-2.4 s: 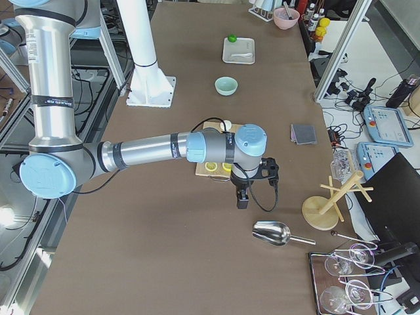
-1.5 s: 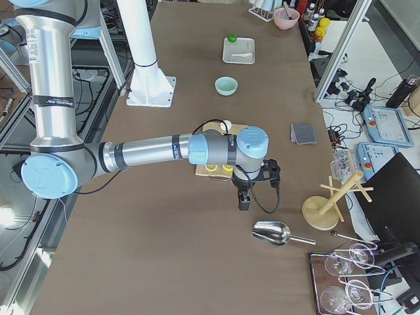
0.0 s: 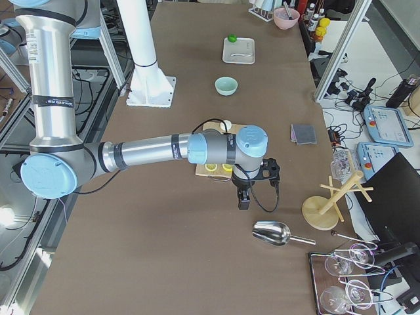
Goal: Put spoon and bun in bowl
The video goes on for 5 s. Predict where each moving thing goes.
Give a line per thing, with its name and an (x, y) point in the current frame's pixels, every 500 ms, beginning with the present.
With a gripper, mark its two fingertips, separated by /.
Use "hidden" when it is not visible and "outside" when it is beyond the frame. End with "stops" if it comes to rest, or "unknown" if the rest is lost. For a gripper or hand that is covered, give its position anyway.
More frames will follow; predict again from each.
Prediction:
white spoon: (241, 55) (241, 55) (241, 55) (241, 55) (241, 55) (241, 55) (241, 55) (241, 55) (241, 55) (243, 49) (244, 42)
robot's left gripper: outside outside outside/(240, 1) (247, 7)/(245, 13) (246, 20)/(245, 26) (242, 36)/(241, 43) (242, 46)/(240, 53) (241, 48)/(240, 55) (239, 51)/(238, 57) (238, 54)/(238, 56) (238, 48)/(237, 49)
robot's right gripper: (238, 183)/(241, 206) (239, 183)/(242, 205) (248, 172)/(253, 193) (246, 169)/(252, 190) (245, 168)/(250, 189) (247, 160)/(250, 180) (248, 147)/(249, 166) (246, 138)/(247, 156) (247, 135)/(247, 152) (247, 134)/(247, 151) (246, 132)/(246, 149)

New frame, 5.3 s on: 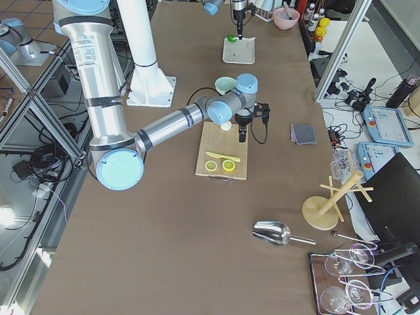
white spoon: (245, 39) (248, 40) (244, 49) (238, 59) (235, 66) hidden hidden hidden hidden hidden hidden
white bun: (226, 125) (226, 125) (226, 125) (226, 125) (227, 123) (229, 119) (231, 114) (233, 109) (236, 103) (236, 101) (235, 99)
robot's left gripper: (240, 40)/(240, 41) (244, 39)/(244, 40) (237, 57)/(237, 58) (233, 65)/(233, 66) (229, 68)/(229, 69) (227, 74)/(227, 75) (226, 78)/(226, 79) (224, 77)/(224, 78) (218, 79)/(217, 80) (215, 80)/(215, 81) (219, 76)/(218, 81)
robot's right gripper: (242, 126)/(242, 142) (230, 115)/(229, 129) (222, 115)/(222, 128) (227, 115)/(226, 127) (228, 119)/(227, 127) (228, 122)/(228, 123) (233, 112)/(233, 113) (236, 107)/(235, 108) (238, 102)/(238, 103) stops

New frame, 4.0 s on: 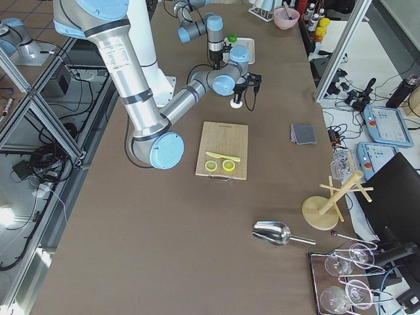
white bun: (236, 103) (236, 101) (235, 99) (234, 96) (232, 93) (230, 90) (228, 88) hidden hidden hidden (228, 88)
robot's left gripper: (217, 79)/(217, 81) (215, 80)/(215, 81) (219, 76)/(218, 81) (234, 63)/(232, 71) (252, 43)/(250, 51) (260, 29)/(258, 38) (260, 28)/(257, 37) (257, 27)/(254, 35) (260, 11)/(258, 19) outside outside
robot's right gripper: (238, 102)/(238, 103) (238, 102)/(238, 103) (237, 99)/(237, 100) (235, 93)/(235, 94) (230, 84)/(230, 85) (231, 79)/(231, 80) (231, 76)/(230, 81) (231, 77)/(232, 90) (235, 110)/(240, 125) (247, 163)/(254, 183) (252, 188)/(254, 212)

